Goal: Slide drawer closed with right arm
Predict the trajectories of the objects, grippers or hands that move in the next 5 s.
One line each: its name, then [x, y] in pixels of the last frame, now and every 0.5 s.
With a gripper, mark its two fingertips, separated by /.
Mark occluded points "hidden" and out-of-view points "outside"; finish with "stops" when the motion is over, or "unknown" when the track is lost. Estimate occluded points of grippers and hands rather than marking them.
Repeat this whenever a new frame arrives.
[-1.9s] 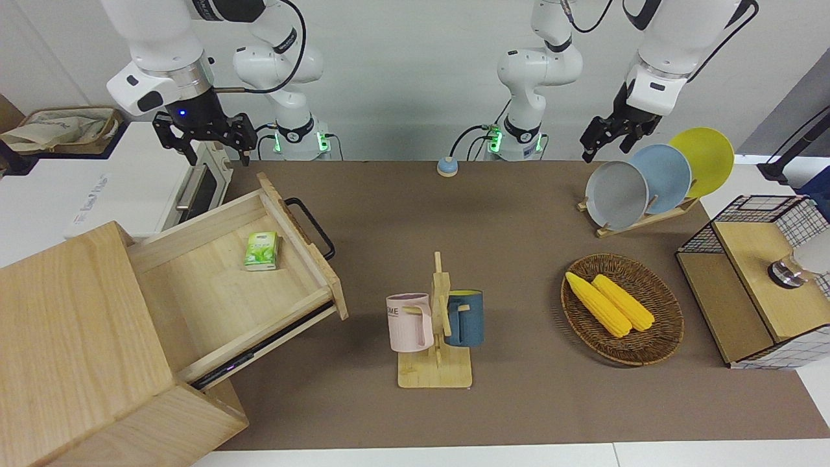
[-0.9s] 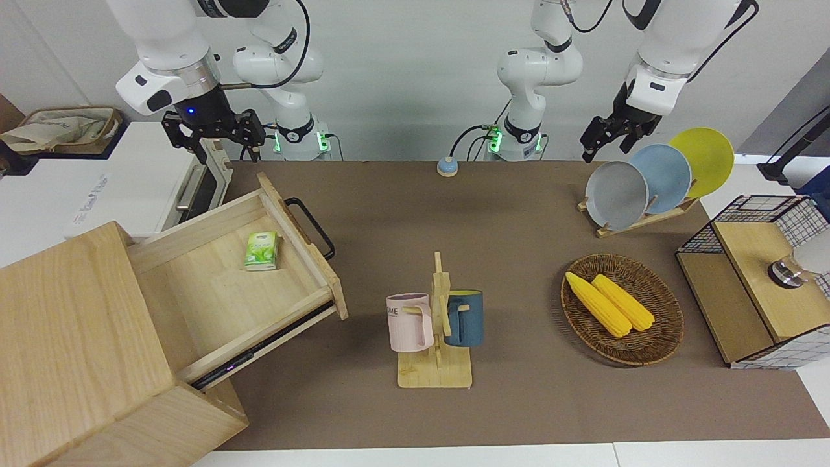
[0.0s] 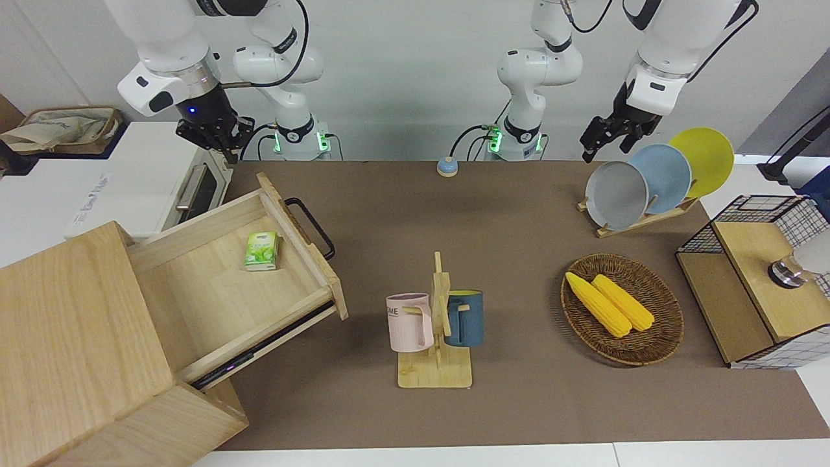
wooden drawer with black handle: [230, 279] [230, 279] [230, 279] [230, 279] [230, 279] [230, 279] [230, 279] [229, 279] [222, 284] [202, 294] [179, 306]
small green packet: [261, 250] [261, 250] [261, 250] [261, 250] [261, 250] [261, 250] [261, 250] [260, 251] [253, 255] [233, 264] [210, 276]
robot's right gripper: [233, 161]/[234, 161] [248, 152]/[248, 152] [312, 150]/[312, 150] [342, 184]/[342, 185] [356, 216]/[356, 216] [361, 228]/[361, 228] [350, 238]/[350, 238] [345, 252]/[345, 252] [337, 262]/[338, 262] [321, 273]/[321, 274] [296, 280]/[296, 281]

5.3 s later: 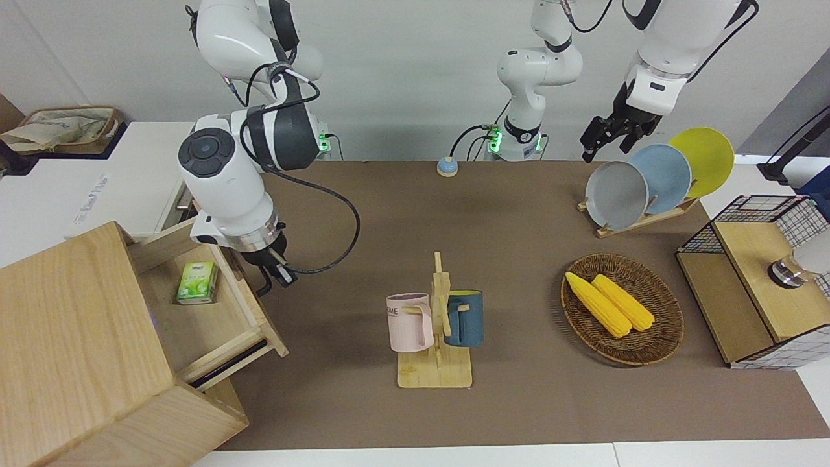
wooden drawer with black handle: [167, 313] [141, 326] [128, 332] [110, 342] [104, 345] [99, 348] stops
small green packet: [197, 283] [170, 296] [158, 302] hidden hidden hidden hidden hidden hidden hidden hidden
robot's right gripper: [285, 283]/[285, 283] [259, 288]/[259, 289] [245, 290]/[246, 290] [224, 292]/[224, 292] [206, 293]/[206, 293] [203, 293]/[203, 293] [203, 293]/[204, 293] [238, 286]/[238, 287] [273, 245]/[274, 245] [261, 191]/[261, 191] [233, 175]/[233, 175]

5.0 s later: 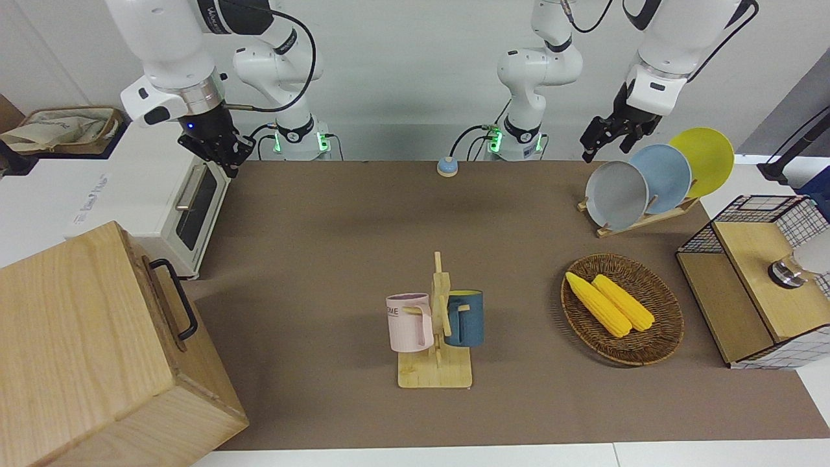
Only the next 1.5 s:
robot's right gripper: [233, 175]/[233, 175] [235, 180]/[242, 181] [209, 169]/[252, 174] [214, 166]/[260, 168]

